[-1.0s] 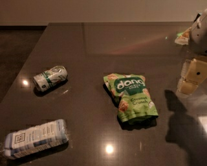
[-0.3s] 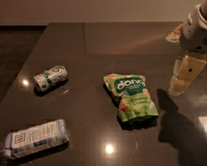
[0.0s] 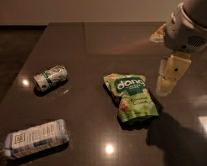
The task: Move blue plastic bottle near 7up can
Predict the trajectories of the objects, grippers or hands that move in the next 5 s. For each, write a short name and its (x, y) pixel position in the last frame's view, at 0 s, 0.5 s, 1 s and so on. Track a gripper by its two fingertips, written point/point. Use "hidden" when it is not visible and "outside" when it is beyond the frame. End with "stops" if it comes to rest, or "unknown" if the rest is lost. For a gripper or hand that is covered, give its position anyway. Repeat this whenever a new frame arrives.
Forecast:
blue plastic bottle: (34, 139) (34, 139) (34, 139) (34, 139) (34, 139) (34, 139) (34, 139) (34, 139) (34, 137) (33, 129) (36, 115)
robot gripper: (161, 94)/(151, 40) (140, 108)/(127, 49) (116, 130)/(102, 63) (97, 145)/(86, 76) (79, 155)/(72, 90) (73, 157)/(67, 98) (68, 161)/(63, 106) (62, 159)/(58, 110) (58, 144)/(56, 122) (57, 134)/(56, 114) (57, 120)/(56, 100)

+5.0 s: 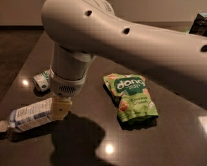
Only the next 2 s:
blue plastic bottle: (36, 115) (38, 101) (39, 96) (39, 99) (39, 99)
robot gripper: (57, 120)/(56, 100) (59, 107)/(58, 87) (60, 102)/(59, 83) (59, 104)/(58, 86) (60, 105)/(59, 87)

